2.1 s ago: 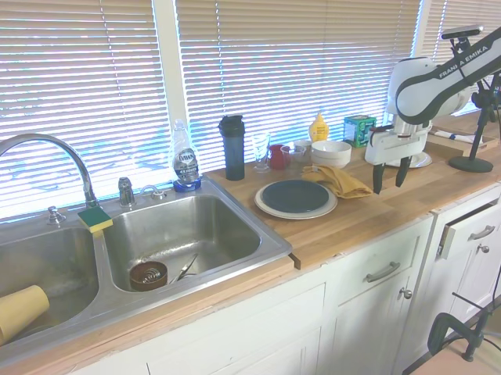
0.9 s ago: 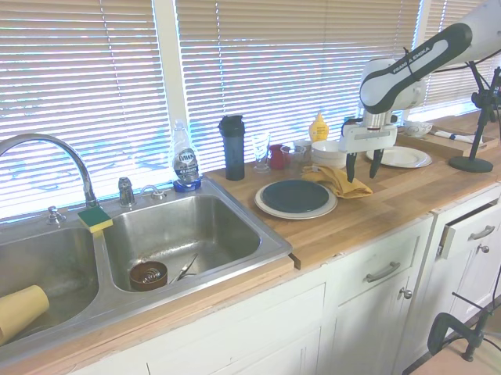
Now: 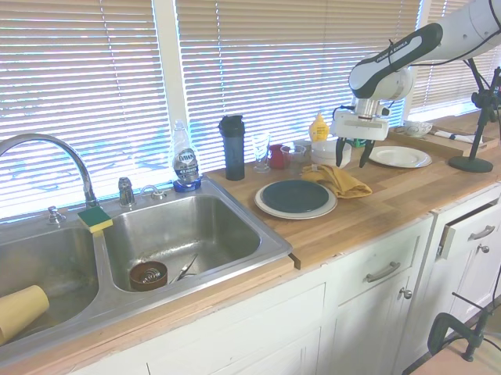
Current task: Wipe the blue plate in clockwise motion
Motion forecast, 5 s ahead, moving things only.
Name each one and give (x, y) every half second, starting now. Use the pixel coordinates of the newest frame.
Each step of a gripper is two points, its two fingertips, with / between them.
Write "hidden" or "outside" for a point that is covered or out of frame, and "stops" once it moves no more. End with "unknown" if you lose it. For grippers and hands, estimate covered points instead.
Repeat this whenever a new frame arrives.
yellow cloth: (337, 181) (337, 181) (335, 182) (333, 182) (333, 182) (334, 181) (336, 181) (339, 176) (331, 164) (313, 168) (297, 187)
gripper: (360, 167)/(340, 166) (363, 182)/(343, 180) (355, 186)/(335, 181) (349, 188)/(329, 183) (348, 188)/(328, 184) (344, 187)/(331, 184) (339, 183)/(337, 183) (343, 173)/(343, 173) (334, 154)/(334, 154) (309, 159)/(309, 159) (297, 180)/(297, 180)

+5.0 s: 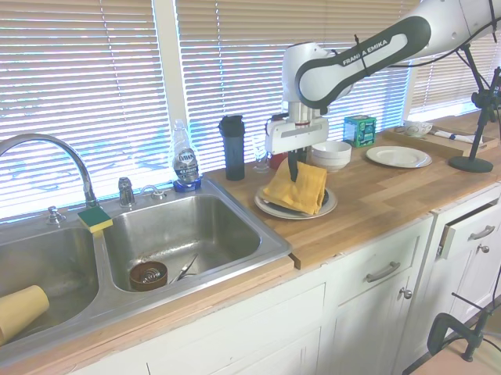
yellow cloth: (297, 187) (299, 191) (298, 199) (288, 192) (294, 187) (308, 189) (314, 196) (310, 201) (297, 202) (299, 195) (303, 190)
gripper: (297, 180)/(297, 180) (307, 189)/(307, 189) (304, 198)/(304, 198) (295, 194)/(295, 194) (301, 186)/(301, 186) (315, 190)/(315, 190) (321, 195)/(321, 195) (316, 202)/(316, 202) (296, 203)/(296, 203) (294, 190)/(294, 190) (310, 187)/(310, 187)

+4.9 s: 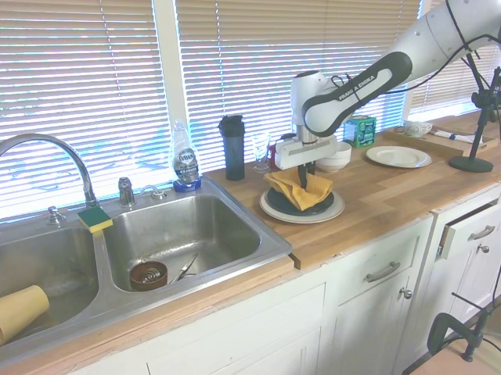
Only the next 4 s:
yellow cloth: (300, 189) (312, 194) (311, 200) (317, 190) (338, 184) (355, 181) (358, 188) stops
gripper: (305, 187)/(305, 187) (322, 195)/(322, 195) (314, 202)/(314, 202) (321, 178)/(321, 178) (345, 156)/(345, 156) (356, 175)/(356, 175) (364, 191)/(364, 191) (365, 191)/(365, 191) (371, 185)/(366, 186)

